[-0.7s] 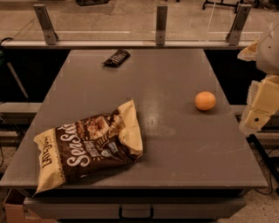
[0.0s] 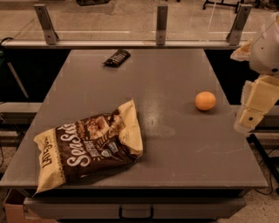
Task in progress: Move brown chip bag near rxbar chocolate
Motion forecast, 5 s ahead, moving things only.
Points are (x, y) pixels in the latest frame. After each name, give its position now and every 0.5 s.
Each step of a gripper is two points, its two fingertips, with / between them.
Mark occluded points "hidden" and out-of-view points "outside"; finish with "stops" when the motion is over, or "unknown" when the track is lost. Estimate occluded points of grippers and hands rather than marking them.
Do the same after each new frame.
brown chip bag: (89, 145) (89, 145) (89, 145) (89, 145) (89, 145) (88, 148) (88, 150) (98, 134) (108, 114) (114, 100) (124, 85)
robot gripper: (240, 131)/(231, 57) (207, 143)/(193, 73) (175, 155)/(155, 89) (147, 165)/(122, 100) (133, 169)/(111, 108) (124, 172)/(105, 118) (116, 165)/(106, 125) (122, 142)/(117, 118) (131, 119)/(127, 101) (137, 104)/(134, 86) (145, 89)/(142, 73)

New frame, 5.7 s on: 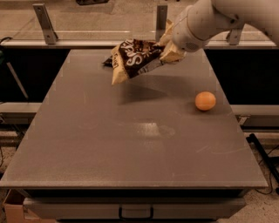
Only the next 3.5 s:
brown chip bag: (145, 56) (150, 54) (156, 53) (158, 55) (160, 57) stops
robot gripper: (160, 60)/(157, 46) (165, 58)/(162, 45) (169, 56)/(167, 44) (168, 62)/(168, 44) (167, 68)/(168, 44) (167, 73)/(170, 42) (174, 70)/(185, 22) (193, 66)/(211, 9)

